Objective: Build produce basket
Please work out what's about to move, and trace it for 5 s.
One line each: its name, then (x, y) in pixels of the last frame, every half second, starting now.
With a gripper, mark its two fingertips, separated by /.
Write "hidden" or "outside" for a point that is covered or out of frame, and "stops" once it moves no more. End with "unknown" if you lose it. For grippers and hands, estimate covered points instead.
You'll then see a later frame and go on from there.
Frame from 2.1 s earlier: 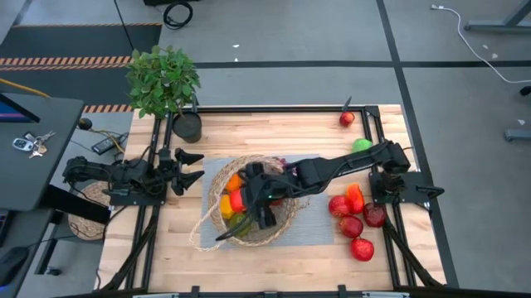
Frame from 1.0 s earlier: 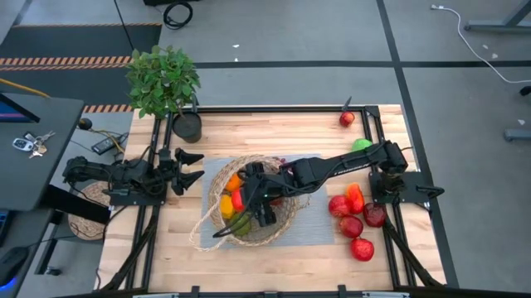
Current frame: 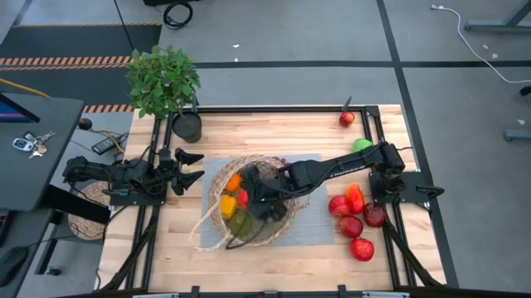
dark red pomegranate: (351, 227) (351, 227) (351, 227) (351, 227) (351, 227) (351, 227) (351, 227) (351, 227) (351, 228) (354, 233) (352, 243)
bright red pomegranate: (362, 249) (362, 249) (362, 249) (362, 249) (362, 249) (362, 249) (362, 249) (362, 249) (362, 250) (366, 256) (376, 264)
robot's right gripper: (257, 206)/(244, 190) (261, 195)/(244, 191) (262, 209)/(244, 201) (253, 215)/(241, 202) (252, 213)/(243, 194) (246, 190)/(242, 166) (270, 147)/(277, 124) (306, 161)/(316, 145) (323, 205)/(331, 188) (328, 213)/(335, 197) (330, 210)/(337, 194)

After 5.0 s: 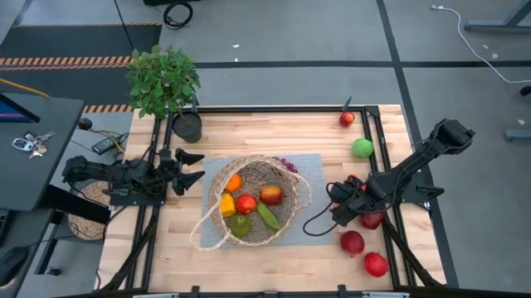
dark red pomegranate: (352, 243) (354, 243) (357, 243) (357, 244) (363, 245) (369, 245) (363, 239) (357, 232) hidden (315, 154) (287, 154)
bright red pomegranate: (376, 264) (378, 258) (381, 252) (381, 251) (385, 255) (390, 260) (384, 265) (377, 269) (382, 264) stops
robot's right gripper: (330, 210)/(337, 194) (327, 223)/(332, 204) (352, 244)/(360, 226) (351, 247)/(362, 228) (353, 254)/(362, 233) (360, 253)/(366, 233) (353, 250)/(359, 230) (343, 229)/(348, 208) (329, 219)/(335, 196) (311, 173)/(320, 151) (266, 161)/(271, 135)

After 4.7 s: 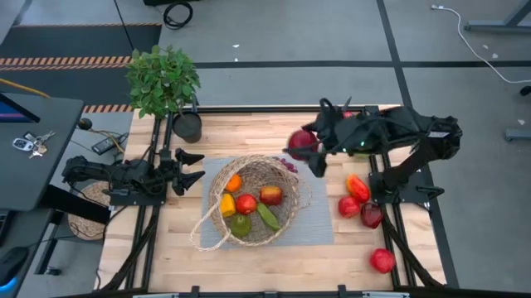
dark red pomegranate: (303, 145) (272, 162) (246, 176) (240, 174) (238, 174) (240, 183) (247, 192) (254, 190) (255, 184) (251, 178) (249, 172)
robot's right gripper: (291, 152)/(300, 130) (249, 172)/(253, 144) (245, 196)/(238, 172) (242, 186)/(227, 181) (237, 187)/(225, 176) (234, 198)/(237, 172) (236, 208)/(242, 185) (249, 205)/(254, 183) (249, 198)/(256, 177) (250, 199)/(256, 176) (248, 180)/(254, 154)

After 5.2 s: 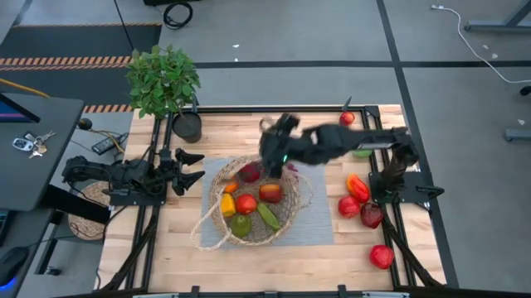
small red apple: (347, 118) hidden hidden (347, 118) (346, 118) (341, 118) (338, 118) (336, 118) (323, 118) (310, 119) (295, 128)
robot's right gripper: (260, 154)/(268, 130) (307, 123)/(322, 108) (336, 128)/(353, 120) (336, 122)/(354, 117) (336, 122)/(353, 117) (331, 125)/(347, 119) (328, 125)/(343, 118) (328, 125)/(340, 119) (328, 136)/(339, 129) (311, 133)/(320, 125) (293, 135)/(292, 123)

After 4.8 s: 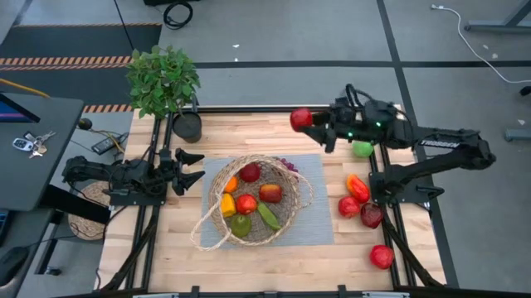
small red apple: (301, 119) (282, 146) (263, 172) (244, 199) (256, 197) (250, 193) (247, 191) (243, 193) (238, 195) (239, 199) (261, 209)
robot's right gripper: (297, 128)/(299, 119) (276, 153)/(274, 136) (240, 186)/(240, 166) (248, 209)/(244, 191) (261, 205)/(251, 190) (256, 195)/(243, 185) (248, 201)/(250, 182) (227, 208)/(235, 198) (223, 206)/(229, 196) (237, 211)/(241, 194) (248, 214)/(252, 200)

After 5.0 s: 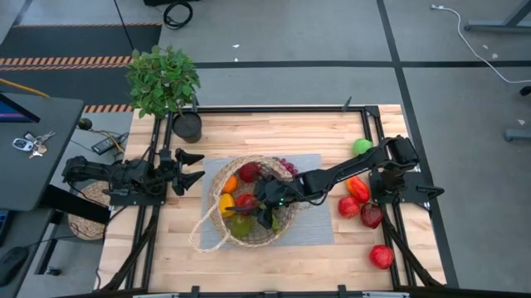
small red apple: (261, 209) (261, 210) (260, 217) (259, 223) stops
red pomegranate: (348, 207) (348, 207) (348, 207) (348, 207) (348, 207) (348, 207) (348, 207) (348, 207) (348, 207) (341, 198) (322, 177)
robot's right gripper: (248, 214)/(252, 200) (247, 212)/(251, 197) (241, 211)/(245, 190) (265, 205)/(273, 182) (301, 225)/(313, 202) (327, 230)/(340, 211) (342, 214)/(358, 200) (341, 209)/(359, 200) (342, 208)/(360, 200) (339, 206)/(356, 196) (316, 184)/(332, 171)

